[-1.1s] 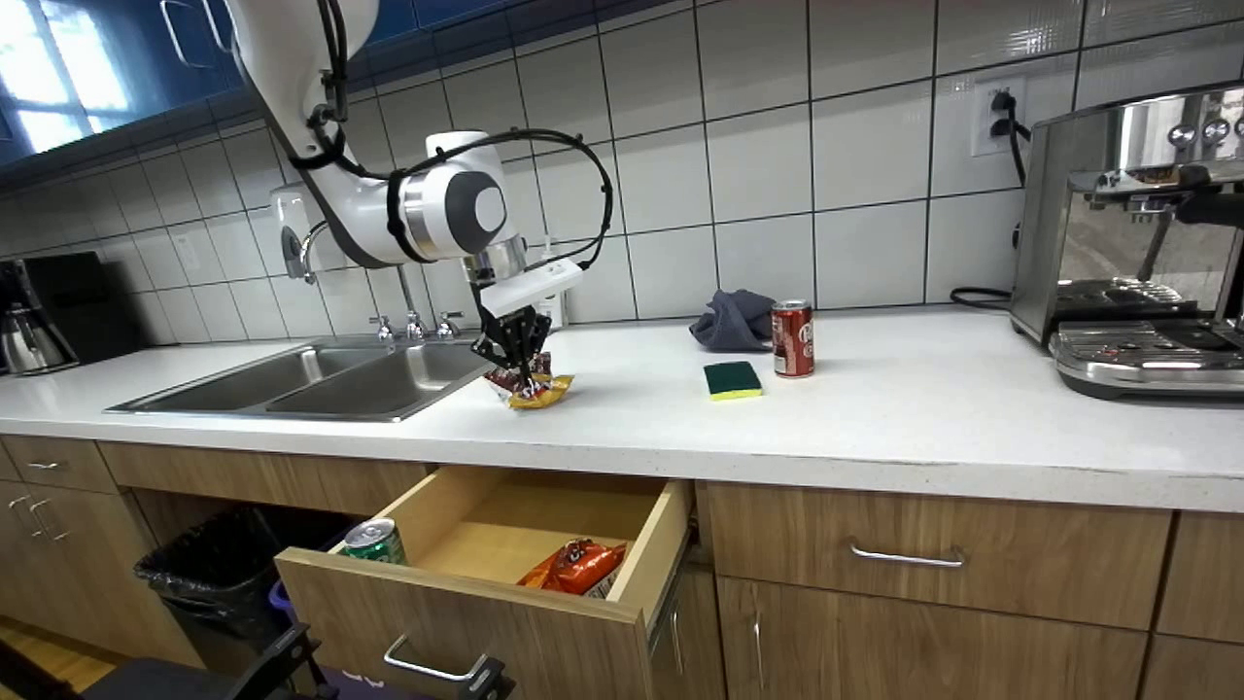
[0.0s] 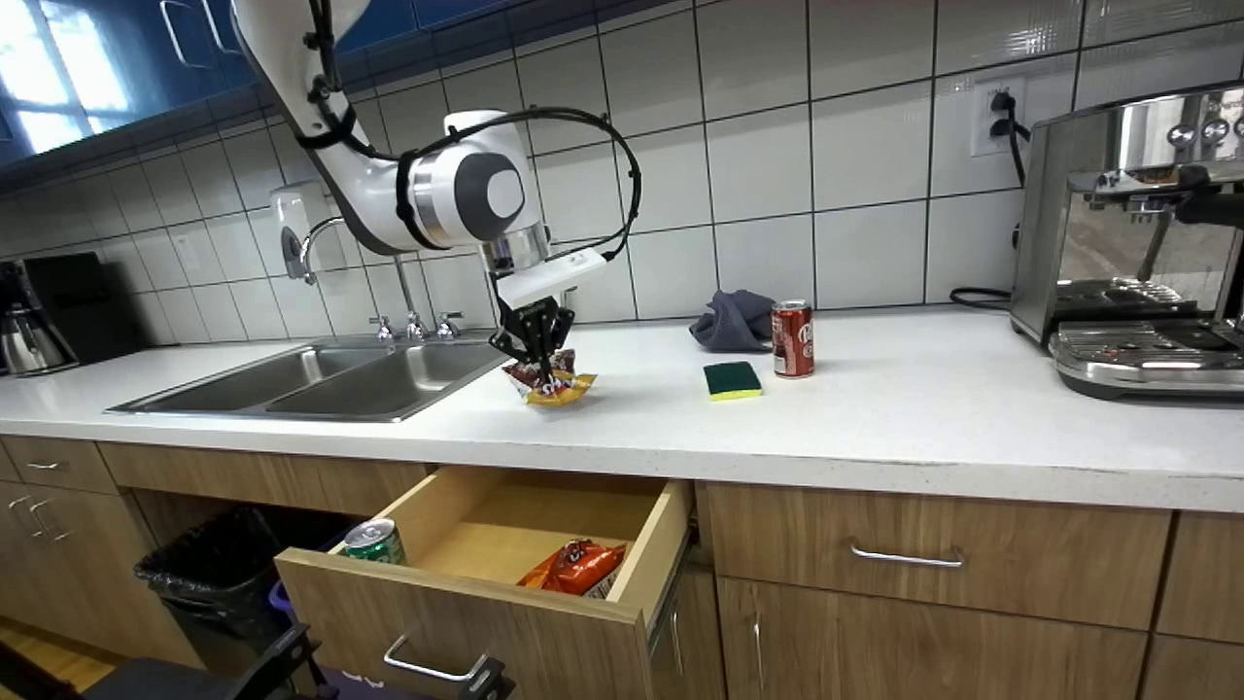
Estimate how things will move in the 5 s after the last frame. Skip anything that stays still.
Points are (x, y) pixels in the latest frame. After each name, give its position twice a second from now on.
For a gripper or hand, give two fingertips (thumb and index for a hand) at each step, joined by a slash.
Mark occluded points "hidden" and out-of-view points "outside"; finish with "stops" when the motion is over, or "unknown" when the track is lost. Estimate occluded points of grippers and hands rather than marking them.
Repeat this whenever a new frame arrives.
brown candy packet: (540, 369) (526, 372) (513, 374) (499, 381) (488, 408) (477, 435) (474, 458) (476, 478) (480, 495) (481, 525) (480, 556)
yellow candy packet: (558, 391) (544, 392) (530, 394) (517, 400) (504, 428) (492, 456) (487, 479) (489, 498) (491, 515) (498, 543) (505, 572)
clear glass cup: hidden hidden hidden hidden hidden hidden hidden hidden (60, 347) (183, 355) (274, 382)
teal straw: hidden hidden hidden hidden hidden hidden hidden hidden (54, 313) (138, 293) (186, 303)
hand on the left: outside outside outside outside outside outside outside outside outside (120, 255)/(132, 264) (157, 274)/(169, 282)
hand on the right: outside outside outside outside outside outside outside outside (58, 307)/(82, 325) (179, 324)/(204, 339) (274, 361)/(299, 375)
gripper: (547, 379)/(547, 379) (544, 373)/(543, 373) (526, 373)/(526, 373) (502, 386)/(501, 386) (485, 416)/(485, 417) (478, 443)/(477, 443) (472, 472)/(471, 473) (473, 494)/(472, 494) (480, 502)/(479, 503) (498, 500)/(468, 513) (518, 480)/(449, 509)

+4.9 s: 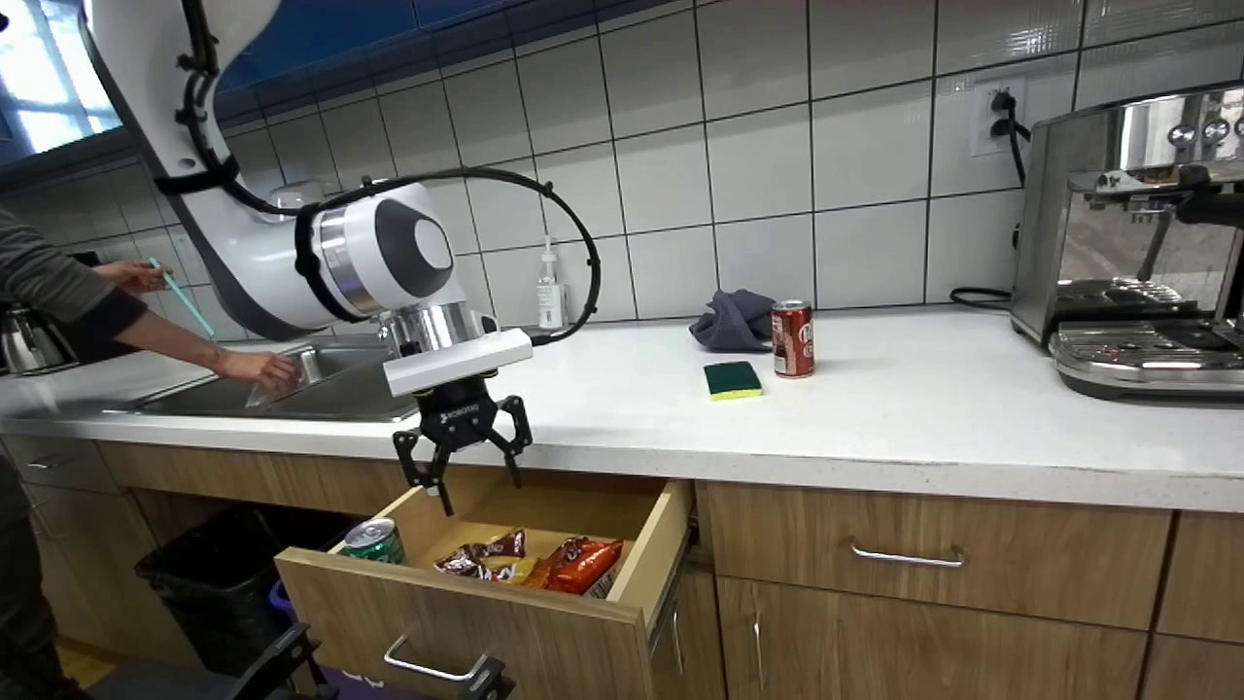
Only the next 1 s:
teal straw: (183, 297) (194, 319) (205, 341)
hand on the left: (155, 268)/(167, 276) (162, 289)/(174, 296) (168, 309)/(180, 317)
gripper: (513, 487)/(453, 512) (527, 459)/(456, 488) (535, 432)/(463, 457)

